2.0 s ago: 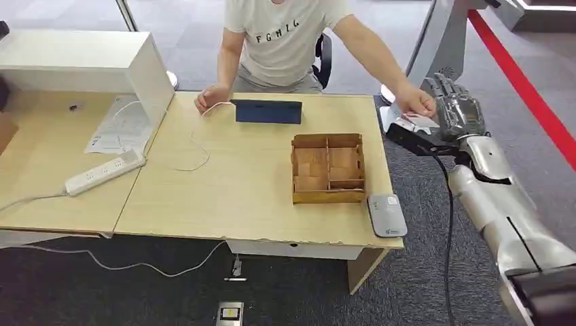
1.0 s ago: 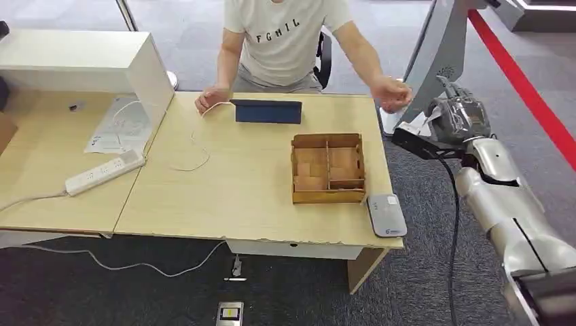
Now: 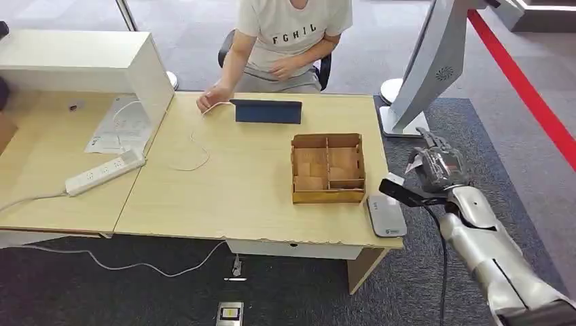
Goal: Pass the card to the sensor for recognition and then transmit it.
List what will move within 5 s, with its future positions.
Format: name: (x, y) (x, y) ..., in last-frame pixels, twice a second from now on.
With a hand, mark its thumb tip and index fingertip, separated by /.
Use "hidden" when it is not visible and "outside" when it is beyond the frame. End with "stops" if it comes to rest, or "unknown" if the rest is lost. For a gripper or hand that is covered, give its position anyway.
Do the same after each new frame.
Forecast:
white ID card: (415, 164) (404, 178) (394, 191) (389, 199) (386, 194) (383, 179) (380, 163) (374, 120) (359, 100) (364, 101) (366, 105)
robot hand: (414, 167)/(410, 159) (403, 182)/(399, 172) (393, 194)/(389, 184) (387, 202)/(383, 193) (384, 198)/(380, 189) (381, 182)/(377, 174) (378, 166)/(373, 158) (373, 124)/(366, 116) (361, 104)/(352, 95) (366, 104)/(359, 98) (367, 113)/(361, 97)
human hand on the right: (274, 67)/(268, 74) (274, 67)/(268, 75) (273, 68)/(268, 76) (272, 68)/(267, 76) (272, 68)/(266, 76) (271, 68)/(266, 76) (271, 68)/(266, 76) (271, 68)/(265, 76) (311, 50)/(318, 59) (347, 92)/(362, 104) (355, 93)/(364, 104)

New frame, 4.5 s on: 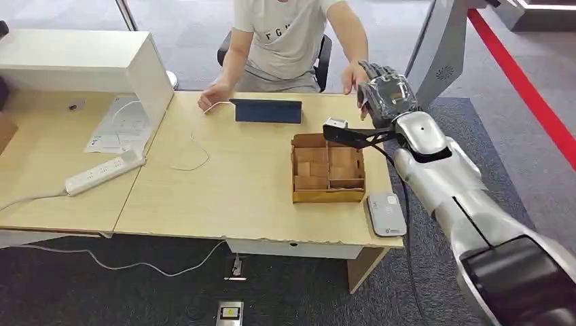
white ID card: (364, 101) (366, 105) (326, 85) (320, 103) stops
robot hand: (366, 104)/(359, 98) (367, 113)/(361, 97) (367, 115)/(348, 85) (481, 121)/(468, 78) (486, 148)/(481, 108) (454, 176)/(460, 127) (394, 184)/(405, 133) (361, 186)/(371, 139) (352, 191)/(358, 146) (352, 191)/(356, 143) (341, 196)/(342, 151)
human hand on the right: (347, 92)/(362, 104) (355, 93)/(364, 104) (329, 74)/(333, 86) (314, 94)/(322, 103) (301, 69)/(312, 76) (279, 27)/(285, 26) (268, 8)/(269, 0) (266, 34)/(265, 32) (265, 68)/(260, 75) (269, 68)/(265, 76) (270, 68)/(265, 76)

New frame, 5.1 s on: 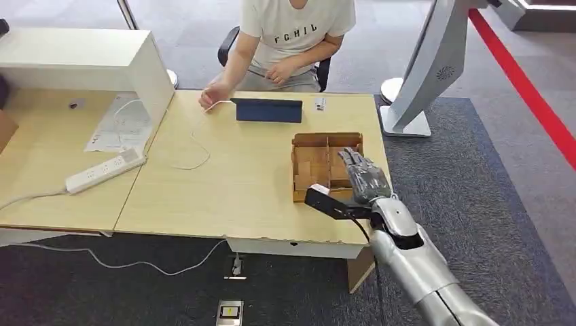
brown card: hidden hidden hidden hidden hidden hidden hidden (344, 188) (343, 188) (341, 176) (337, 157)
robot hand: (338, 197)/(339, 152) (345, 197)/(347, 154) (346, 198)/(350, 157) (341, 202)/(345, 160) (342, 203)/(346, 164) (342, 204)/(347, 167) (345, 203)/(347, 172) (348, 194)/(345, 181) (346, 192)/(343, 183) (344, 179)/(341, 169) (341, 157)/(338, 147)

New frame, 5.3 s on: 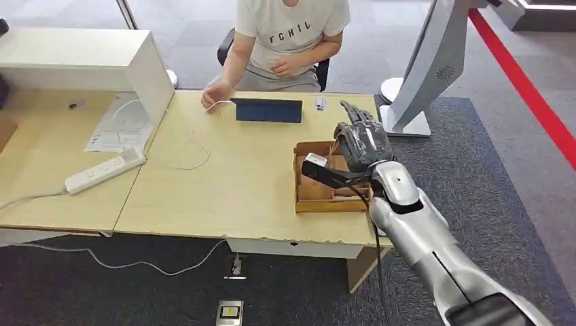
brown card: (335, 145) (343, 121) (346, 105) (333, 98) (325, 91) (331, 101) stops
robot hand: (339, 143)/(336, 133) (349, 119)/(345, 108) (350, 105)/(346, 93) (335, 120)/(330, 91) (367, 110)/(370, 61) outside outside outside outside outside outside
human hand on the right: (276, 61)/(271, 69) (307, 82)/(319, 88) (326, 101)/(341, 111) (328, 90)/(334, 104) (324, 86)/(330, 94) (328, 96)/(338, 106) (324, 98)/(337, 108) stops

